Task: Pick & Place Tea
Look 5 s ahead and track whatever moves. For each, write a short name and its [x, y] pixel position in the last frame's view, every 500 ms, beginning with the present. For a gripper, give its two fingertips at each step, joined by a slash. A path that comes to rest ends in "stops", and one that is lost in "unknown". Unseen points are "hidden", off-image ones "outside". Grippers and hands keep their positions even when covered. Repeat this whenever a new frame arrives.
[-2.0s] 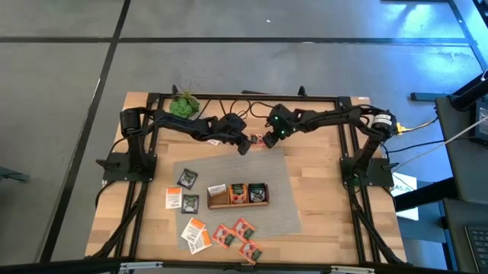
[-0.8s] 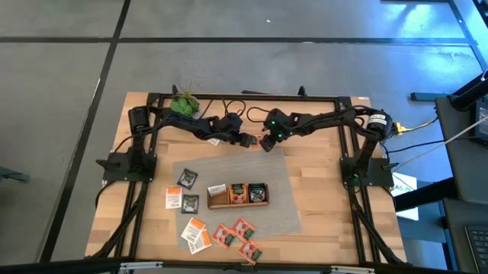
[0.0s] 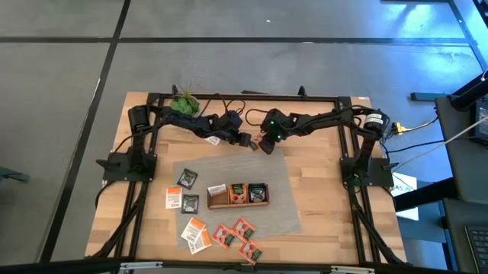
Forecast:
orange tea packet: [257, 142] [256, 141] [256, 141] [255, 141] [255, 140] [255, 140] [255, 141] [247, 142] [245, 164] [241, 194] [239, 195]
robot's left gripper: [245, 143]/[250, 145] [245, 144]/[250, 145] [245, 144]/[250, 145] [247, 144]/[251, 145] [247, 142]/[249, 142] [248, 139]/[248, 139] [250, 138]/[250, 139] [245, 139]/[245, 139] [241, 160]/[241, 160] [238, 186]/[238, 186] [235, 187]/[235, 187]
robot's right gripper: [260, 145]/[263, 140] [261, 141]/[266, 136] [260, 140]/[266, 137] [260, 141]/[266, 138] [257, 141]/[262, 138] [257, 142]/[262, 138] [260, 133]/[264, 127] [270, 131]/[273, 124] [268, 133]/[271, 126] [270, 136]/[273, 129] [271, 136]/[274, 130]

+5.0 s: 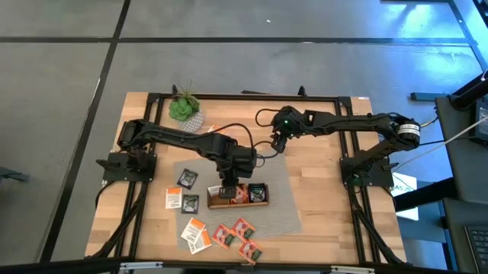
robot's left gripper: [235, 187]/[235, 187] [235, 183]/[235, 183] [235, 183]/[235, 184] [233, 182]/[232, 185] [235, 176]/[234, 182] [219, 169]/[217, 175] [212, 168]/[210, 174] stops
robot's right gripper: [271, 136]/[274, 130] [271, 136]/[274, 130] [270, 136]/[274, 130] [266, 133]/[270, 127] [256, 150]/[255, 142] [246, 168]/[245, 159] [232, 184]/[230, 176] [234, 190]/[232, 182] [235, 193]/[232, 186] [235, 194]/[232, 187] [234, 196]/[233, 190]

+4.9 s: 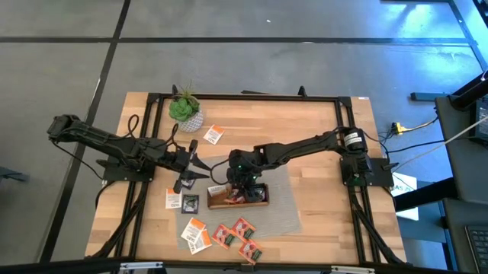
robot's left gripper: [212, 171]/[210, 177] [212, 171]/[210, 176] [212, 170]/[210, 176] [212, 171]/[210, 176] [212, 170]/[210, 176] [212, 170]/[210, 176] [212, 170]/[210, 176] [212, 170]/[210, 176] [212, 170]/[210, 176] [213, 163]/[213, 168] [207, 142]/[209, 145]
robot's right gripper: [235, 197]/[233, 191] [233, 194]/[232, 193] [231, 187]/[231, 187] [238, 184]/[238, 184] [240, 188]/[240, 188] [239, 190]/[239, 190] [240, 192]/[240, 192] [240, 192]/[241, 191] [239, 197]/[239, 188] [248, 164]/[248, 156] [237, 142]/[237, 136]

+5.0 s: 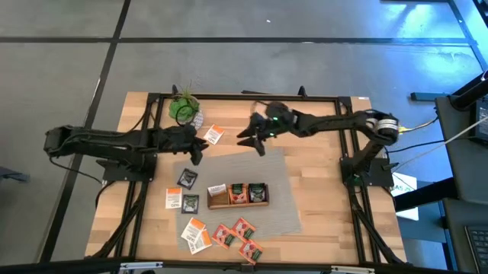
white and orange tea packet: [213, 135] [213, 135] [213, 135] [214, 135] [216, 135] [217, 135] [221, 144] [223, 147] stops
robot's left gripper: [207, 142]/[209, 145] [206, 144]/[209, 148] [205, 143]/[208, 147] [208, 137]/[211, 140] [212, 135]/[215, 138] [212, 140]/[216, 143] [216, 151]/[218, 154] stops
robot's right gripper: [237, 142]/[237, 136] [225, 140]/[225, 133] [222, 135]/[224, 129] [224, 138]/[225, 132] [222, 141]/[223, 134] [223, 144]/[224, 138] [233, 150]/[235, 144] [230, 147]/[234, 142] [228, 150]/[232, 147] [226, 153]/[230, 149] [224, 154]/[227, 151]

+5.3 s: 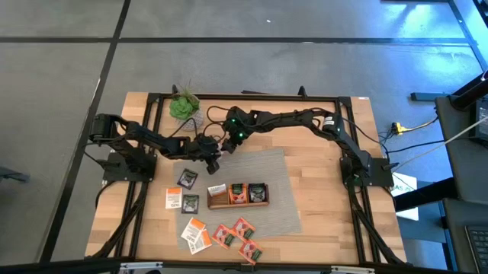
white and orange tea packet: [222, 149] [222, 149] [221, 150] [220, 148] [220, 144] [222, 148] [235, 152] [255, 156] [268, 160] [245, 154] [219, 143]
robot's left gripper: [218, 154]/[220, 157] [217, 155]/[219, 158] [217, 156]/[219, 160] [217, 150]/[218, 155] [210, 149]/[210, 154] [205, 148]/[206, 153] [199, 152]/[201, 157] [199, 157]/[201, 162] [200, 157]/[202, 162] [210, 158]/[212, 162] [213, 151]/[217, 157]
robot's right gripper: [220, 152]/[223, 148] [224, 150]/[225, 148] [225, 148]/[225, 147] [225, 145]/[226, 145] [224, 141]/[224, 140] [225, 142]/[225, 141] [230, 159]/[230, 157] [243, 157]/[242, 155] [278, 157]/[277, 157] [239, 139]/[239, 138] [227, 140]/[227, 139]

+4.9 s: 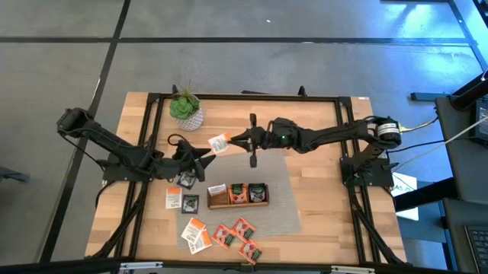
white and orange tea packet: [220, 143] [218, 142] [219, 142] [220, 144] [222, 147] [224, 158] [224, 160] [224, 162] stops
robot's left gripper: [212, 150]/[216, 156] [215, 147]/[219, 154] [215, 144]/[218, 150] [217, 147]/[217, 148] [217, 152]/[217, 152] [220, 160]/[220, 160] [220, 160]/[220, 160] [221, 164]/[221, 164] stops
robot's right gripper: [228, 142]/[228, 140] [227, 140]/[227, 138] [227, 142]/[227, 141] [227, 146]/[227, 144] [239, 132]/[241, 125] [243, 135]/[244, 128] [242, 158]/[239, 142] [231, 166]/[227, 152] [227, 167]/[225, 156] [230, 166]/[229, 162] [233, 168]/[232, 166]

